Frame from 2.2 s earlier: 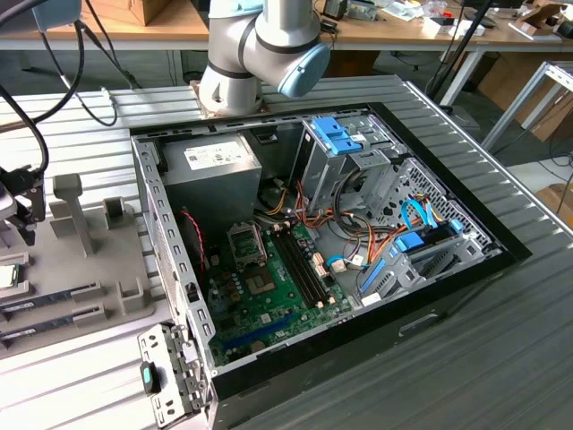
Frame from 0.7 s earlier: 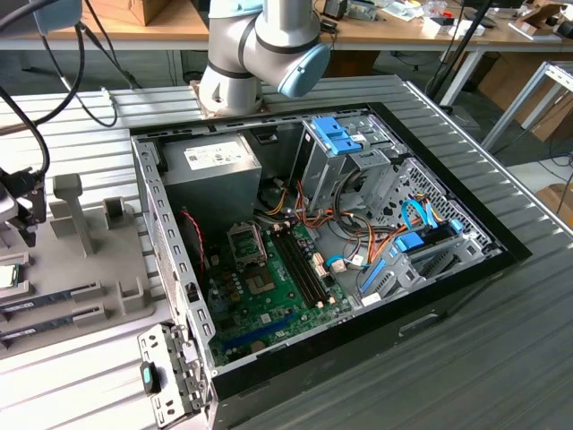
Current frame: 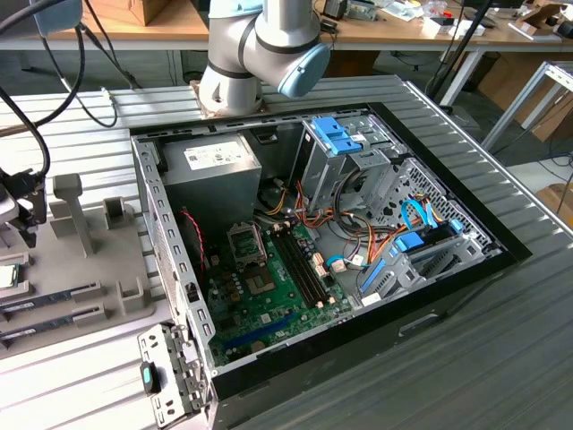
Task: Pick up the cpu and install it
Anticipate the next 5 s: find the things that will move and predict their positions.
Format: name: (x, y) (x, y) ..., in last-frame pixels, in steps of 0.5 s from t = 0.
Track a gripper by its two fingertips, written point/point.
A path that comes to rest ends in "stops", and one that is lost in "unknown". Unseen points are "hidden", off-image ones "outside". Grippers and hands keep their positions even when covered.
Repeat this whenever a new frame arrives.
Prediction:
gripper: (31, 244)/outside (31, 245)/outside (31, 246)/outside (29, 247)/outside (24, 248)/outside (23, 250)/outside (23, 252)/outside (23, 254)/outside stops

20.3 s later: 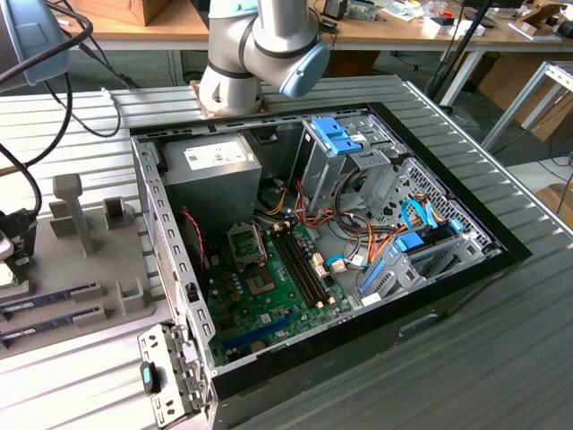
gripper: (19, 276)/outside (17, 273)/outside (16, 272)/outside (16, 272)/outside (15, 271)/outside (14, 270)/outside (14, 269)/outside stops

